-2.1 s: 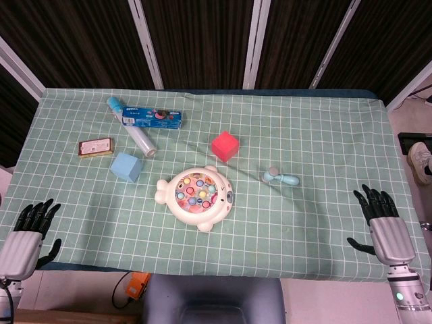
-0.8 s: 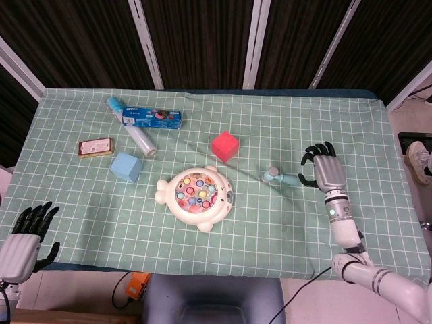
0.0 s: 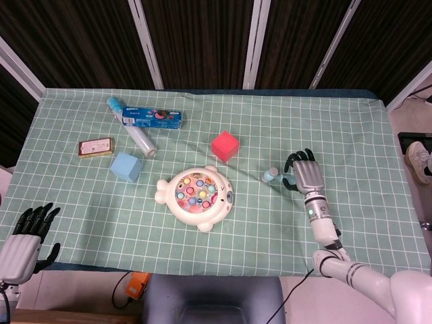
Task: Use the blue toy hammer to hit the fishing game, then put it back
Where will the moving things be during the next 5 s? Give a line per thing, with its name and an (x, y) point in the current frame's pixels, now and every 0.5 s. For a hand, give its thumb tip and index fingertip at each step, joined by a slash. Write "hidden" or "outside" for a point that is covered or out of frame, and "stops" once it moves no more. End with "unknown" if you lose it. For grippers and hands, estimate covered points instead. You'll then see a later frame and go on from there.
right robot hand: (283, 179)/(286, 171) (279, 179)/(281, 172) (277, 179)/(279, 172) (276, 179)/(278, 172) (276, 179)/(278, 172) (276, 179)/(279, 173) (276, 179)/(280, 173) (276, 178)/(280, 173) (275, 178)/(279, 173) (274, 178)/(278, 173) (271, 175)/(275, 168)

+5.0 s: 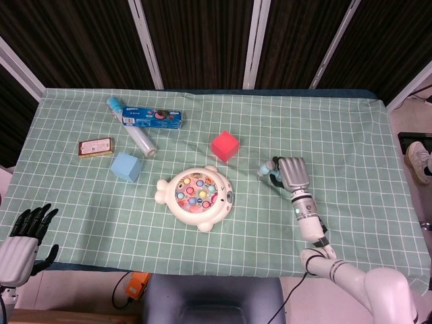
blue toy hammer: (276, 171) (249, 178) (217, 189) (203, 194) (205, 194) (210, 190) (216, 184) (221, 182) (226, 180) (253, 173) (288, 172)
right robot hand: (271, 175)/(275, 168) (245, 181)/(247, 173) (216, 193)/(210, 182) (201, 200)/(192, 187) (200, 201)/(191, 188) (205, 197)/(197, 184) (211, 192)/(204, 178) (217, 189)/(209, 174) (222, 187)/(217, 172) (249, 178)/(247, 165) (283, 175)/(284, 166)

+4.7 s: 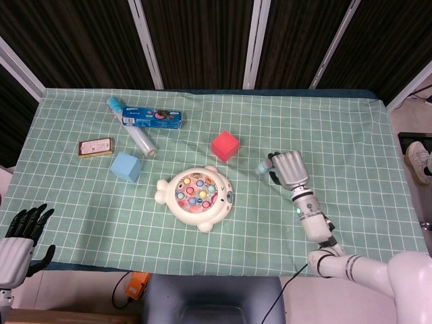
blue toy hammer: (275, 169) (296, 174) (297, 178) (296, 181) (298, 184) (299, 185) (300, 185) (301, 183) (303, 180) stops
right robot hand: (271, 172)/(271, 162) (291, 177)/(293, 168) (291, 180)/(294, 172) (291, 186)/(293, 177) (293, 189)/(296, 181) (294, 190)/(297, 182) (296, 189)/(297, 179) (298, 188)/(296, 174) (298, 186)/(297, 170) (297, 181)/(299, 168) (297, 180)/(300, 168)

